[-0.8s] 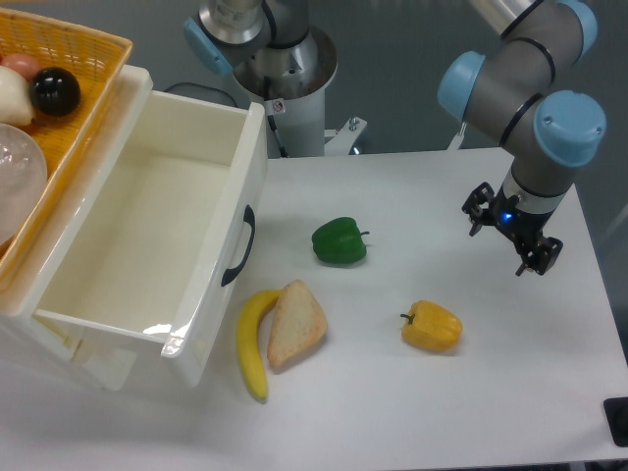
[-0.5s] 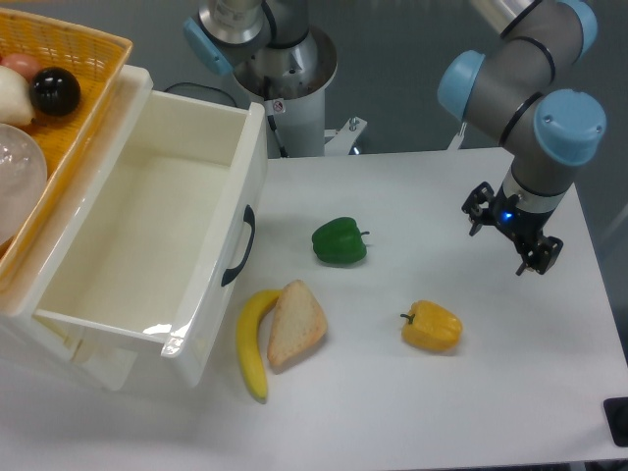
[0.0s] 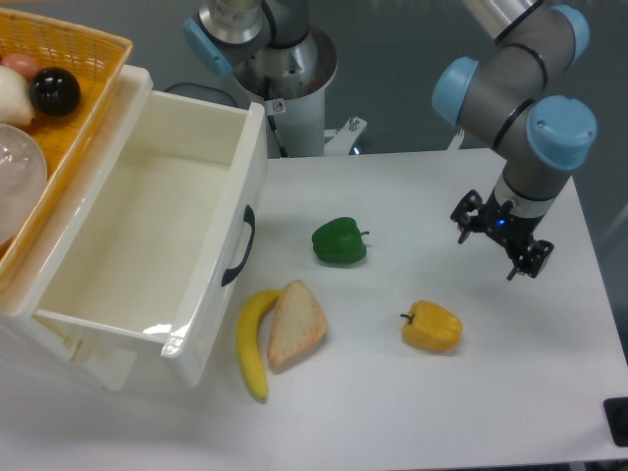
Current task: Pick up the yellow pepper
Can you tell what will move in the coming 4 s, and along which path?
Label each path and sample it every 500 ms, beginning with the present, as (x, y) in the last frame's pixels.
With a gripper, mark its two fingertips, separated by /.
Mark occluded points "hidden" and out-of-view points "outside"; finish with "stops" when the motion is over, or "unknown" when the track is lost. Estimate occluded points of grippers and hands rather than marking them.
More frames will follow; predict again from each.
gripper: (508, 274)/(464, 240) (503, 280)/(451, 258) (495, 320)/(454, 283) (496, 345)/(473, 298) (473, 350)/(458, 302) (449, 349)/(437, 301) (438, 347)/(428, 300) (434, 338)/(427, 310) (444, 332)/(432, 311)

